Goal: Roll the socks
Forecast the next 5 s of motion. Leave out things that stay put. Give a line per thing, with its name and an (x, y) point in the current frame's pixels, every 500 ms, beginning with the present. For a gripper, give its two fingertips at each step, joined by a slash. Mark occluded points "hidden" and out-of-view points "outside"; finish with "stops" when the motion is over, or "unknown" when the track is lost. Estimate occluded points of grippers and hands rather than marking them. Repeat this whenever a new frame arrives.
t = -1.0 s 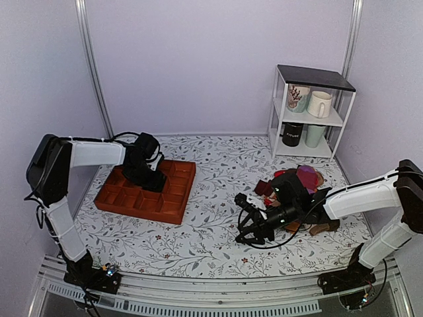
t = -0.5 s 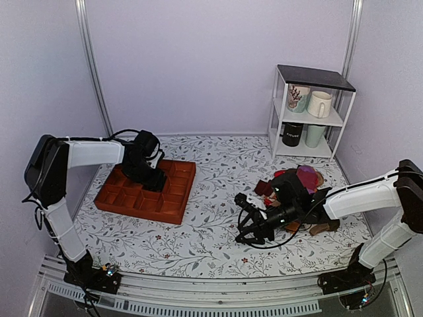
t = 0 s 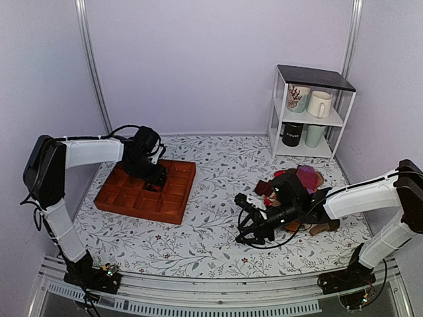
rolled dark argyle socks: (155, 183) (155, 183) (155, 183) (155, 183) (155, 183) (157, 180) (160, 177) (163, 175) (168, 177) stops
orange divided tray: (147, 189) (147, 189) (147, 189) (147, 189) (148, 188) (149, 186) (152, 182) (155, 181) (159, 183) stops
robot's left gripper: (149, 176)/(165, 181) (153, 167)/(161, 169) (151, 165)/(161, 168) (148, 172)/(161, 176) (150, 176)/(162, 180) (157, 179)/(158, 179) (165, 177)/(166, 178) (160, 175)/(169, 182) (155, 171)/(174, 184) (158, 153)/(179, 165) (163, 163)/(180, 172)

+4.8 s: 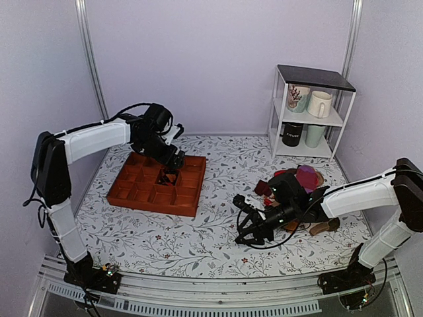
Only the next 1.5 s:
robot's left gripper: (162, 155)/(182, 166) (159, 161)/(180, 170) (132, 161)/(156, 168) (125, 166)/(148, 170)
robot's right gripper: (237, 240)/(238, 230) (237, 239)/(239, 228) (232, 220)/(246, 205) (243, 185)/(266, 179)

